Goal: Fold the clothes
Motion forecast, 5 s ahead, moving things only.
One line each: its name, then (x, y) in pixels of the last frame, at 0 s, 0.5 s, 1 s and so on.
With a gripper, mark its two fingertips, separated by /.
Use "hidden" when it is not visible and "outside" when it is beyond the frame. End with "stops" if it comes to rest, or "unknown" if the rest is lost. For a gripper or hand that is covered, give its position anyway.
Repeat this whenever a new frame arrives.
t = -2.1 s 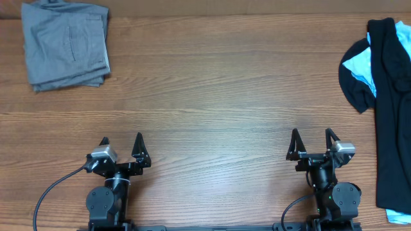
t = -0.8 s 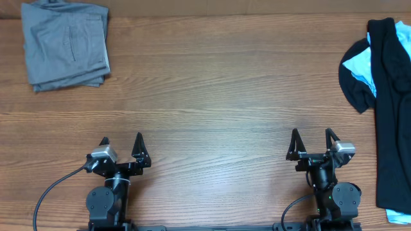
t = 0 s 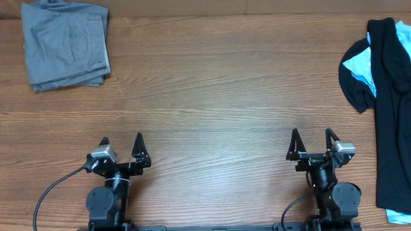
robot's right gripper: (295, 131)/(327, 130) (295, 131)/(327, 130) (275, 142)/(291, 135) (271, 150)/(288, 134) (315, 76)/(352, 79) (357, 54)/(388, 69) (403, 63)/outside (390, 69)/(410, 85) (392, 75)/(409, 88) (401, 83)/(402, 84) (405, 74)/(405, 74)

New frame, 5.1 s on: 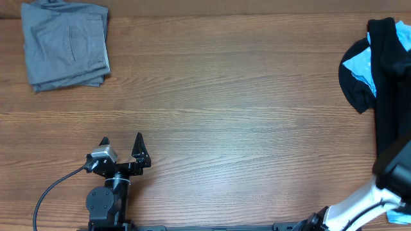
black polo shirt: (396, 114) (321, 103) (247, 92) (203, 86) stops
robot's right gripper: (407, 64)/(407, 64) (298, 24)/(299, 24) (139, 78)/(147, 76) (205, 53)/(236, 58) (250, 85)/(280, 92) (235, 96)/(257, 104) (236, 104)/(253, 111) (246, 108)/(250, 110) (255, 105)/(255, 105) (265, 107)/(265, 107) (280, 140)/(280, 140)

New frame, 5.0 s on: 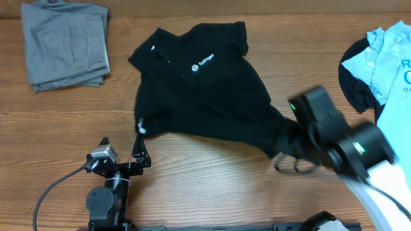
black polo shirt: (204, 89) (214, 98) (215, 100) (215, 101) (215, 101) (215, 101) (215, 101) (215, 101) (207, 116) (205, 148) (224, 144)
robot's left gripper: (107, 138)/(138, 134) (123, 135)/(152, 137) (153, 147)/(174, 151) (147, 140)/(174, 136) (144, 145)/(174, 137) (155, 144)/(183, 135) (162, 151)/(173, 148) (159, 153)/(159, 153) (130, 138)/(130, 138) (71, 157)/(72, 157) (82, 72)/(82, 72)
robot's right gripper: (280, 140)/(280, 140) (289, 160)/(290, 160) (282, 153)/(284, 153) (278, 149)/(280, 149) (279, 147)/(281, 148) (280, 148)/(282, 149) (280, 147)/(282, 148) (280, 145)/(282, 146) (289, 138)/(289, 138) (332, 117)/(332, 117) (377, 83)/(377, 83)

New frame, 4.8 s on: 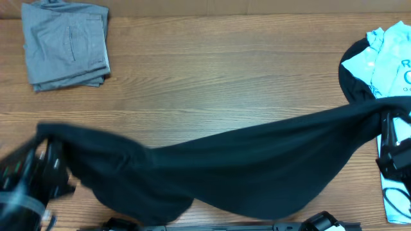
black polo shirt: (222, 164) (228, 114) (228, 98) (227, 101) stops
robot's left gripper: (55, 130)/(55, 130) (126, 24)/(126, 24) (130, 49)/(162, 39) (104, 73)/(146, 59) (140, 127)/(184, 120) (160, 173)/(195, 167) (167, 170)/(197, 164) (172, 174)/(201, 169) (183, 169)/(185, 168) (172, 164)/(172, 164) (173, 156)/(177, 156)
robot's right gripper: (384, 107)/(384, 107) (330, 23)/(331, 23) (327, 32)/(353, 54) (341, 51)/(372, 78) (339, 90)/(372, 118) (319, 103)/(349, 126) (313, 108)/(342, 130) (311, 108)/(340, 130) (312, 107)/(340, 129) (307, 114)/(334, 136) (294, 131)/(317, 152)

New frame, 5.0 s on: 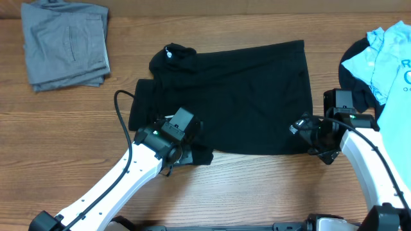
black polo shirt: (225, 103) (225, 103) (225, 103) (225, 103) (225, 103) (224, 104) (223, 105) (223, 106) (223, 106) (223, 110) (222, 116)
robot's left gripper: (173, 156)/(177, 156) (160, 165)/(182, 163) (168, 176)/(188, 176) (163, 167)/(184, 166) (165, 159)/(188, 157) (174, 152)/(175, 152) (172, 160)/(173, 160) (173, 161)/(174, 161) (174, 163)/(174, 163) (176, 170)/(176, 170) (175, 178)/(176, 178)
robot's right gripper: (294, 131)/(317, 152) (291, 133)/(314, 154) (291, 132)/(314, 153) (291, 132)/(314, 153) (291, 131)/(314, 152) (292, 132)/(315, 152) (293, 132)/(317, 153) (291, 138)/(312, 156) (295, 148)/(306, 158) (300, 156)/(300, 156) (305, 154)/(305, 154)

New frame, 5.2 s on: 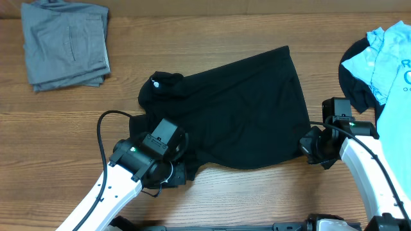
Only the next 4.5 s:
black polo shirt: (222, 119) (222, 125) (223, 138) (223, 145) (223, 146) (223, 146) (223, 146) (223, 146) (223, 146) (224, 141)
robot's left gripper: (177, 179)/(177, 179) (187, 190)/(187, 190) (187, 214)/(188, 214) (163, 210)/(198, 211) (177, 169)/(187, 167) (172, 116)/(172, 116) (178, 117)/(178, 117) (179, 109)/(179, 109) (182, 89)/(183, 89) (180, 71)/(181, 70)
robot's right gripper: (306, 154)/(306, 154) (314, 157)/(314, 157) (335, 150)/(337, 152) (321, 132)/(346, 156) (302, 119)/(310, 124) (295, 111)/(298, 113) (295, 108)/(296, 109) (295, 105)/(297, 107) (292, 110)/(294, 112) (291, 93)/(293, 95)

